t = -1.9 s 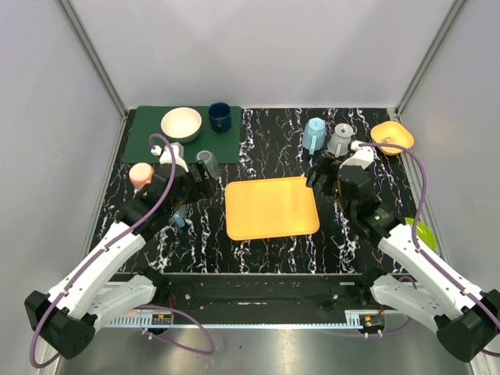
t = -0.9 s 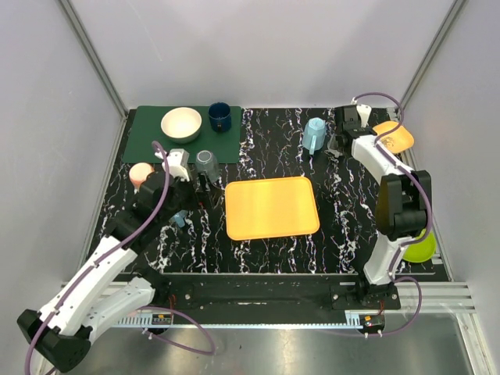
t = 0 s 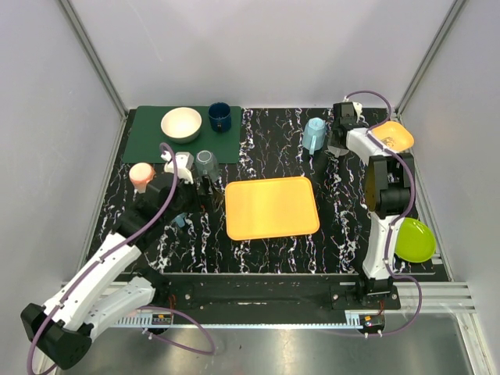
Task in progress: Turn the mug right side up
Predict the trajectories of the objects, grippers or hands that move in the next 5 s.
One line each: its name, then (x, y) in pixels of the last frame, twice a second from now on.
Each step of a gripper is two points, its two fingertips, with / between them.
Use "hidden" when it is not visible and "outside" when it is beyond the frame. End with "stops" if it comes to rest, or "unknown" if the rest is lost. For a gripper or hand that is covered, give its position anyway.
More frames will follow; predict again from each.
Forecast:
white footed mug: (341, 141) (341, 139) (341, 139) (348, 151) (328, 159) (307, 164) (299, 165) (298, 163) (304, 159) stops
robot's left gripper: (197, 194)/(222, 196) (197, 194)/(222, 196) (197, 194)/(222, 196) (197, 194)/(222, 195) (225, 197)/(240, 195) (278, 197)/(281, 195) (308, 195)/(310, 187) (308, 189)/(309, 181) (298, 178)/(298, 173) stops
robot's right gripper: (337, 144)/(347, 146) (340, 144)/(344, 145) (341, 144)/(344, 144) (348, 154)/(350, 155) (338, 159)/(340, 160) (313, 169)/(314, 170) (308, 172)/(309, 173) (307, 173)/(308, 173) (306, 177)/(307, 177) stops

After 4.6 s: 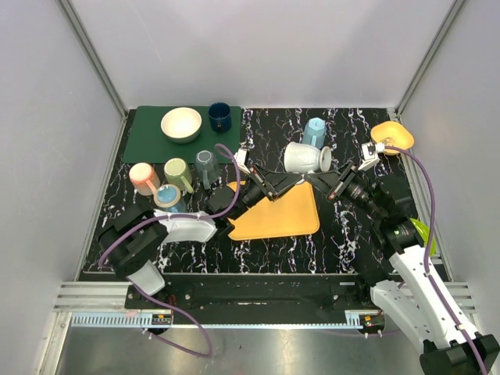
white footed mug: (306, 159) (301, 159) (295, 160) (267, 172) (282, 185) (292, 182) (303, 179) stops
robot's left gripper: (301, 176)/(301, 174) (300, 176)/(299, 175) (283, 175)/(283, 175) (258, 185)/(260, 185) (272, 193)/(275, 194) (285, 190)/(287, 191) (296, 185)/(299, 187) (276, 181)/(294, 188) (228, 179)/(253, 184) (212, 194)/(239, 198) (213, 197)/(240, 202)
robot's right gripper: (305, 176)/(306, 177) (305, 177)/(305, 177) (299, 184)/(303, 183) (304, 193)/(310, 191) (318, 195)/(328, 196) (324, 196)/(334, 197) (324, 197)/(335, 198) (325, 194)/(337, 195) (313, 145)/(328, 148) (313, 127)/(329, 130) (311, 137)/(325, 139)

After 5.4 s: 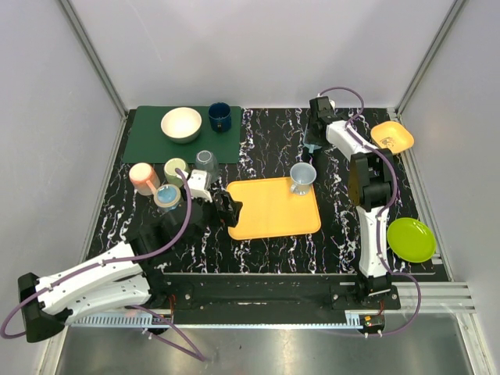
light blue faceted mug: (314, 135) (315, 134) (322, 136) (330, 114) (318, 130) (309, 146) (308, 150) (309, 152) (310, 154) (303, 157) (261, 160)
robot's left gripper: (214, 198)/(241, 203) (215, 199)/(241, 203) (215, 199)/(242, 203) (219, 191)/(244, 193) (257, 173)/(264, 179) (296, 172)/(295, 175) (307, 174)/(304, 175) (308, 181)/(307, 181) (309, 184)/(309, 184) (305, 187)/(305, 187) (262, 183)/(264, 184)
robot's right gripper: (311, 143)/(319, 144) (314, 143)/(316, 143) (322, 144)/(324, 145) (339, 116)/(342, 117) (309, 147)/(309, 148) (303, 163)/(303, 164) (303, 167)/(303, 168) (303, 171)/(303, 171) (304, 175)/(305, 175) (302, 182)/(308, 181) (315, 180)/(331, 180)

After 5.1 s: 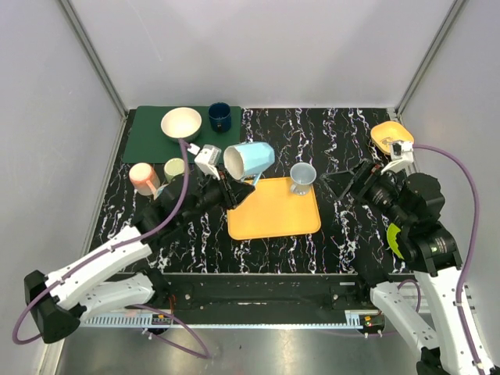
light blue faceted mug: (249, 160) (260, 184) (273, 183) (277, 180) stops
robot's left gripper: (252, 186)/(254, 186) (249, 209)/(251, 210) (261, 205)/(264, 206) (269, 198)/(271, 199) (263, 195)/(275, 200) (267, 195)/(273, 197) (268, 195)/(271, 196) (262, 196)/(272, 199) (253, 184)/(276, 193) (189, 173)/(218, 173) (192, 172)/(214, 171)
robot's right gripper: (322, 175)/(340, 177) (331, 171)/(352, 177) (329, 176)/(351, 181) (328, 179)/(350, 184) (328, 179)/(349, 184) (326, 180)/(348, 185) (326, 181)/(348, 186) (326, 181)/(347, 186) (326, 181)/(347, 186) (322, 179)/(343, 184) (320, 181)/(340, 186)

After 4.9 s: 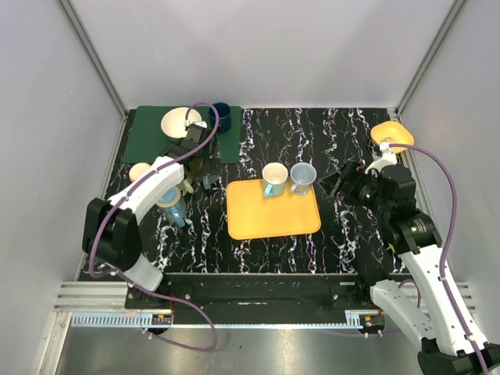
grey mug: (207, 167) (207, 167) (208, 167) (209, 166) (216, 150) (225, 128) (258, 133) (269, 137) (266, 130) stops
robot's left gripper: (191, 172)/(214, 170) (199, 172)/(216, 171) (202, 175)/(211, 175) (206, 176)/(209, 176) (212, 167)/(215, 166) (225, 142)/(227, 141) (259, 149)/(259, 148) (269, 157)/(269, 156) (268, 150)/(269, 150) stops
robot's right gripper: (320, 181)/(340, 186) (319, 181)/(339, 186) (319, 181)/(339, 187) (319, 181)/(339, 187) (319, 182)/(339, 187) (302, 172)/(309, 175) (282, 164)/(285, 167) (270, 162)/(274, 165) (269, 157)/(269, 159) stops

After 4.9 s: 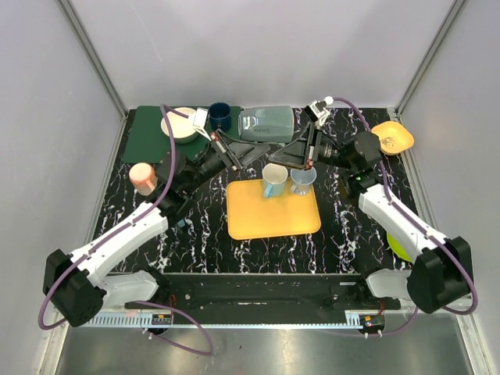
grey mug: (266, 125) (260, 133) (253, 144) (242, 171) (241, 183) (247, 183) stops
robot's left gripper: (270, 147)/(270, 147) (254, 163)/(259, 163) (195, 188)/(210, 182) (181, 202)/(198, 196) (178, 206)/(196, 200) (179, 209)/(197, 203) (180, 210)/(198, 204) (164, 202)/(190, 192) (168, 214)/(185, 206) (176, 211)/(181, 209) (174, 211)/(179, 208)
robot's right gripper: (268, 158)/(267, 158) (270, 166)/(271, 166) (260, 174)/(263, 174) (252, 201)/(255, 199) (254, 207)/(257, 205) (260, 200)/(262, 199) (248, 199)/(261, 193) (247, 172)/(265, 165) (262, 185)/(281, 178) stops

